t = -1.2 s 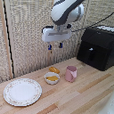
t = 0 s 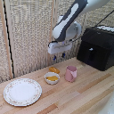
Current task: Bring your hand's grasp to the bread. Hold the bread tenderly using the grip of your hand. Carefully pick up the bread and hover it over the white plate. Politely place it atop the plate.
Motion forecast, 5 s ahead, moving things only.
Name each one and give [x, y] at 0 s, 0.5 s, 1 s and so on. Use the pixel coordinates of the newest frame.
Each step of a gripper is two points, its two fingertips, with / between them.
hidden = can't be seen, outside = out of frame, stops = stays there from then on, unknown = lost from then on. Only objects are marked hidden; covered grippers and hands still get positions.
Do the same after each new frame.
golden bread roll: [54, 70] [54, 70] [54, 70] [54, 70] [55, 69] [54, 62] [52, 52] [46, 49] [36, 55] [29, 64] [28, 73]
gripper: [63, 57]/[56, 59] [60, 63]/[52, 65] [59, 68]/[51, 70] [59, 70]/[52, 73] [58, 71]/[53, 72] [56, 62]/[51, 63] [55, 51]/[49, 52] [49, 48]/[43, 49] [38, 54]/[31, 55] [30, 64]/[22, 66] [28, 73]/[20, 75]

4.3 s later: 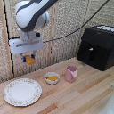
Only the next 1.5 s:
golden bread roll: [30, 60] [28, 69] [27, 79] [25, 88]
gripper: [32, 59]/[25, 61] [28, 70]/[20, 72] [27, 79]/[20, 82] [27, 89]/[20, 91]

